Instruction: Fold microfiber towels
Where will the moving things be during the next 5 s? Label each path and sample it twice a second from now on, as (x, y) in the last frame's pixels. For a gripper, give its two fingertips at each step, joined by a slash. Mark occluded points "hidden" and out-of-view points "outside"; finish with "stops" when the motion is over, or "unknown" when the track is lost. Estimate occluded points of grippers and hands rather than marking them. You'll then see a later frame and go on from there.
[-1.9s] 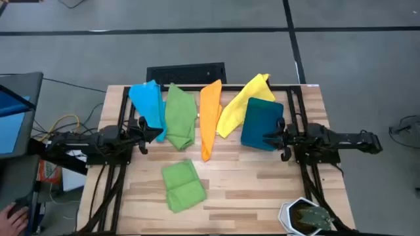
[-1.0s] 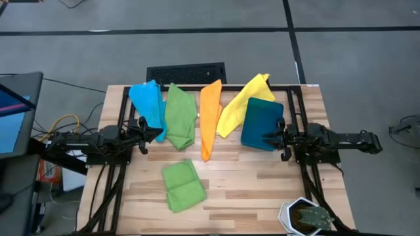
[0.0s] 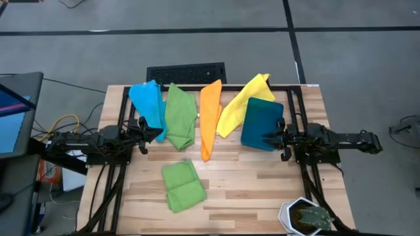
robot's left gripper: (164, 130)/(164, 130) (164, 132)/(164, 132) (161, 122)/(161, 122) (146, 111)/(144, 112) (158, 117)/(156, 121) (158, 123)/(158, 127) (153, 131)/(155, 135) (154, 141)/(155, 146) (155, 143)/(157, 147) (156, 140)/(158, 144) (156, 138)/(158, 142)
robot's right gripper: (262, 141)/(261, 136) (262, 141)/(261, 136) (265, 134)/(264, 130) (274, 113)/(272, 112) (262, 111)/(262, 108) (214, 135)/(216, 128) (196, 148)/(198, 140) (185, 165)/(187, 157) (184, 168)/(185, 161) (186, 162)/(187, 159) (183, 164)/(185, 159)

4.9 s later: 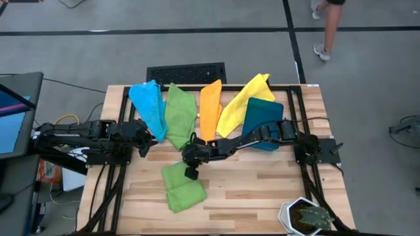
green microfiber towel: (183, 186) (183, 185) (183, 185) (186, 181) (192, 175) (197, 170) (199, 167) (199, 166) (199, 166) (200, 163) (195, 137)
robot's left gripper: (156, 138)/(158, 142) (156, 138)/(158, 142) (156, 137)/(158, 141) (163, 135)/(165, 140) (171, 133)/(170, 142) (178, 146)/(177, 155) (178, 148)/(177, 157) (183, 150)/(181, 159) (186, 154)/(185, 162) (185, 154)/(185, 154) (167, 123)/(167, 123)
robot's right gripper: (184, 163)/(185, 160) (184, 168)/(186, 160) (186, 164)/(186, 163) (175, 146)/(175, 146) (187, 144)/(187, 144) (186, 149)/(187, 149) (186, 148)/(186, 148) (186, 145)/(186, 144) (186, 144)/(186, 143) (186, 140)/(186, 140) (200, 117)/(200, 117)

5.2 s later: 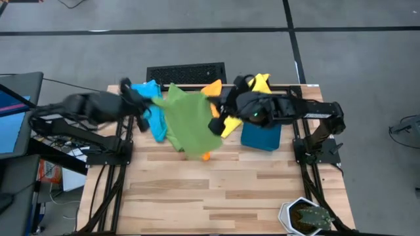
green microfiber towel: (191, 121) (189, 106) (199, 141) (208, 173) (211, 188) (213, 185) (213, 183) stops
robot's left gripper: (158, 97)/(158, 97) (153, 100)/(153, 100) (163, 163)/(163, 163) (171, 217)/(171, 217) (171, 219)/(171, 219) (180, 202)/(180, 202) (183, 180)/(183, 180) (187, 169)/(187, 169) (185, 163)/(186, 167) (192, 155)/(193, 160) (190, 155)/(190, 160)
robot's right gripper: (208, 97)/(208, 96) (210, 95)/(210, 95) (226, 166)/(226, 166) (241, 205)/(241, 205) (243, 203)/(243, 202) (246, 183)/(246, 183) (247, 177)/(247, 177) (248, 175)/(248, 175) (245, 174)/(245, 174) stops

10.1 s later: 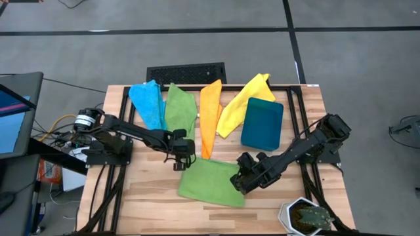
robot's left gripper: (188, 152)/(188, 152) (189, 152)/(188, 158) (189, 153)/(189, 158) (190, 153)/(190, 157) (188, 153)/(188, 158) (189, 156)/(189, 157) (189, 157)/(189, 157) (183, 157)/(183, 157) (184, 156)/(184, 156) (182, 156)/(182, 156) (180, 156)/(180, 156)

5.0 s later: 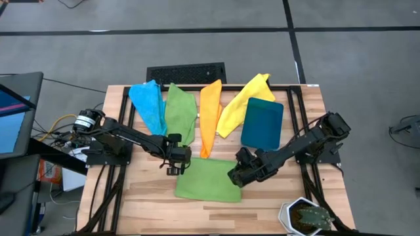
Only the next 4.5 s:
robot's left gripper: (180, 156)/(180, 156) (178, 158)/(178, 158) (176, 159)/(176, 159) (175, 160)/(175, 162) (182, 163)/(183, 168) (182, 189)/(182, 189) (181, 198)/(181, 198) (177, 198)/(177, 198) (174, 198)/(174, 198) (185, 194)/(185, 194)
robot's right gripper: (237, 167)/(242, 163) (231, 183)/(234, 180) (232, 189)/(234, 187) (232, 193)/(235, 190) (231, 194)/(234, 191) (231, 197)/(233, 194) (229, 199)/(231, 196) (230, 199)/(232, 196) (232, 204)/(233, 203) (226, 205)/(227, 204)

